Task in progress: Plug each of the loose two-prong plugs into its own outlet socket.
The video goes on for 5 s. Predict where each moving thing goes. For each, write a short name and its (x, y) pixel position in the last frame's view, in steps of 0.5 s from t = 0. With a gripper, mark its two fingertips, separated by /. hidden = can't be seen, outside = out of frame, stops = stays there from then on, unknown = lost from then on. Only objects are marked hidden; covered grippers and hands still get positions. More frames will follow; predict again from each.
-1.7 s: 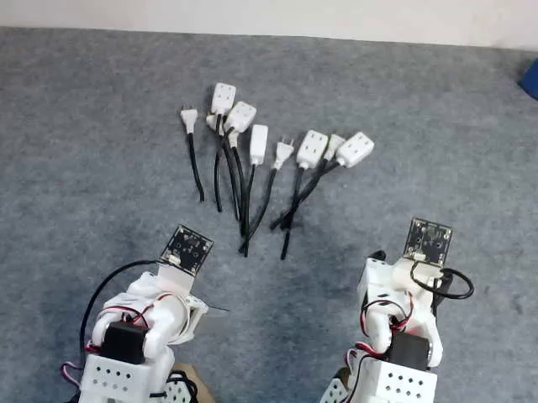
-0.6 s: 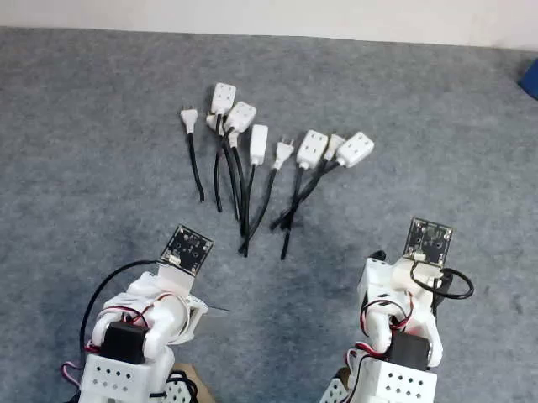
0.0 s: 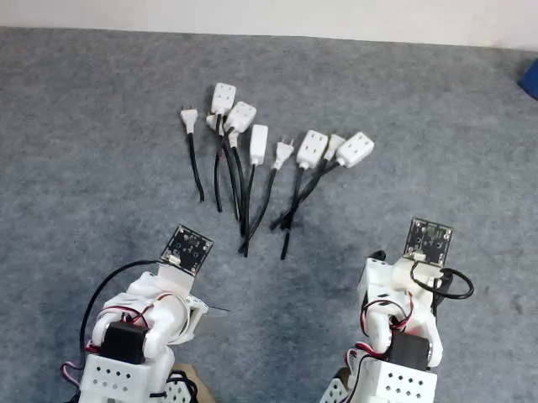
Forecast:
left gripper: (178, 294)/(185, 297) (178, 294)/(185, 297) (178, 294)/(185, 297) (178, 294)/(185, 297) (178, 294)/(185, 297) (178, 294)/(185, 297) (178, 294)/(185, 297) (172, 291)/(179, 294) (137, 279)/(144, 280) (87, 280)/(95, 278) (85, 290)/(101, 289)
right gripper: (402, 287)/(410, 289) (402, 287)/(410, 289) (402, 287)/(410, 289) (402, 287)/(410, 289) (402, 287)/(410, 289) (402, 287)/(410, 289) (402, 287)/(410, 289) (401, 283)/(422, 290) (403, 270)/(471, 297) (411, 282)/(486, 310) (414, 295)/(514, 297)

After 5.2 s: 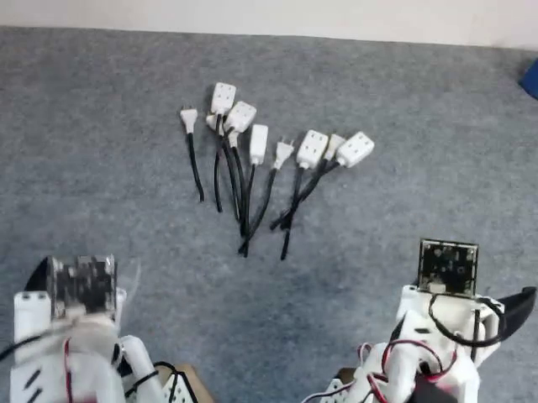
white outlet socket with curved black cord: (240, 118) (240, 118) (240, 118) (240, 118) (240, 118) (240, 118) (240, 118) (240, 118) (246, 107) (235, 102) (215, 82)
white two-prong plug with black cord: (215, 123) (215, 123) (215, 123) (215, 123) (215, 123) (215, 123) (215, 123) (215, 123) (215, 123) (214, 124) (200, 126)
white two-prong plug with black cord: (232, 133) (232, 133) (232, 133) (232, 133) (232, 133) (232, 133) (232, 133) (232, 133) (232, 133) (231, 134) (217, 134)
left gripper: (82, 296)/(103, 296) (88, 201)/(156, 217) (160, 189)/(221, 215) (183, 202)/(243, 232) (188, 209)/(248, 240) (185, 192)/(246, 218) (175, 129)/(235, 145) (187, 109)/(242, 116) (198, 109)/(245, 116) (202, 114)/(235, 123) (192, 101)/(207, 106)
right gripper: (420, 296)/(535, 290) (425, 214)/(503, 231) (380, 216)/(420, 225) (376, 229)/(407, 235) (378, 235)/(409, 240) stops

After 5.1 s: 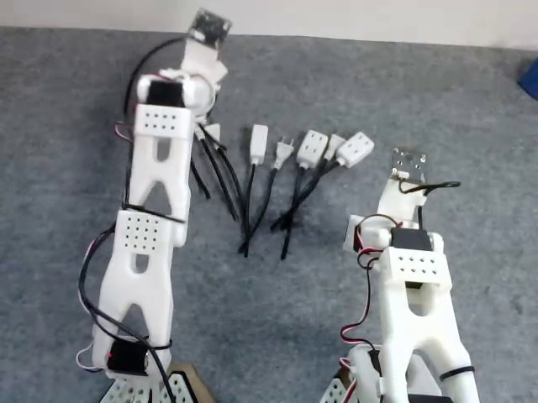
white outlet socket with curved black cord: (210, 76) (206, 83) hidden hidden (318, 264) (299, 300) (289, 298) stops
left gripper: (190, 97)/(200, 102) (197, 117)/(206, 120) (247, 169)/(253, 175) (266, 213)/(269, 220) (283, 256)/(283, 265) (273, 282)/(271, 291) (267, 273)/(265, 293) (236, 244)/(240, 260) (204, 214)/(215, 226) (223, 232)/(232, 242) (250, 258)/(256, 266)
right gripper: (377, 238)/(408, 243) (384, 245)/(415, 249) (408, 271)/(438, 271) (400, 278)/(430, 279) (392, 286)/(423, 288) (402, 290)/(432, 296) (409, 288)/(438, 296) (388, 268)/(418, 272) (368, 248)/(398, 248) (375, 256)/(406, 257) (387, 269)/(419, 271)

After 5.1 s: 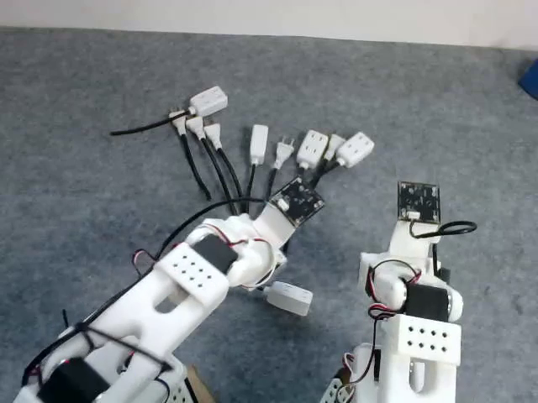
white outlet socket with curved black cord: (289, 298) (291, 306) (286, 311) (286, 311) (289, 309) (289, 308) (290, 311) (291, 318) (292, 332) stops
left gripper: (254, 262)/(259, 269) (267, 290)/(272, 296) (256, 277)/(260, 284) (256, 298)/(260, 306) (253, 306)/(256, 313) (254, 303)/(257, 311) (256, 290)/(259, 297) (261, 287)/(264, 295) (263, 297)/(266, 305) (253, 289)/(254, 300) (252, 306)/(247, 325)
right gripper: (388, 270)/(420, 273) (388, 270)/(420, 273) (388, 270)/(420, 273) (388, 270)/(420, 273) (388, 270)/(420, 273) (388, 270)/(420, 273) (388, 270)/(420, 273) (388, 270)/(420, 273) (388, 270)/(420, 273) (389, 271)/(421, 273) (400, 275)/(431, 281)

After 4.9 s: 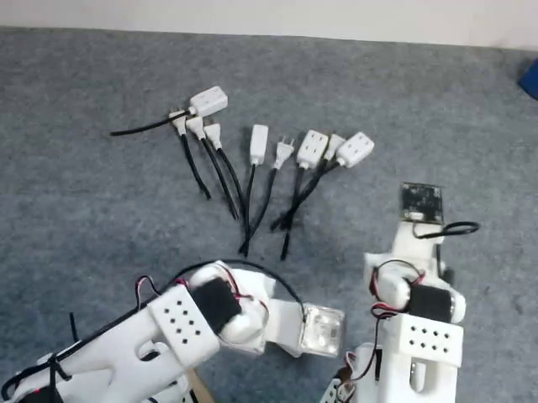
white outlet socket with curved black cord: (288, 334) hidden hidden (289, 311) (290, 271) (295, 267) (287, 284) (294, 264) (295, 265) (297, 270) (297, 270)
left gripper: (250, 306)/(246, 323) (259, 308)/(252, 331) (267, 311)/(259, 334) (271, 296)/(268, 309) (269, 263)/(269, 276) (273, 259)/(272, 271) (266, 275)/(264, 288) (273, 257)/(272, 269) (273, 256)/(272, 271) (267, 245)/(269, 274) (202, 191)/(224, 203)
right gripper: (391, 271)/(423, 275) (436, 288)/(466, 305) (462, 298)/(492, 323) (459, 295)/(489, 320) (455, 291)/(485, 315) (450, 287)/(481, 309) (450, 287)/(481, 309) (449, 285)/(480, 307) (445, 284)/(477, 304) (445, 283)/(477, 303) (415, 254)/(456, 260)

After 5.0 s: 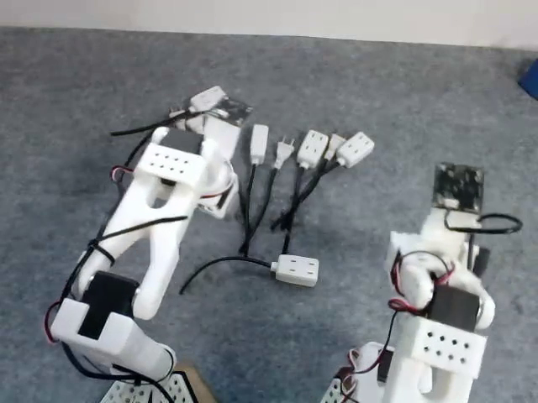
white outlet socket with black cord: (258, 144) (258, 144) (258, 144) (249, 144) (236, 144) (237, 141) (237, 138) stops
left gripper: (202, 191)/(224, 203) (158, 183)/(183, 183) (155, 188)/(180, 187) (155, 188)/(180, 187) (157, 188)/(182, 187) (159, 189)/(184, 188) stops
right gripper: (415, 254)/(456, 260) (338, 175)/(375, 173) (288, 149)/(326, 151) (269, 144)/(309, 153) (262, 143)/(303, 149) (257, 146)/(296, 150) (252, 149)/(290, 152) (256, 149)/(293, 153) (261, 149)/(295, 153) (268, 148)/(294, 151) (266, 149)/(286, 150)

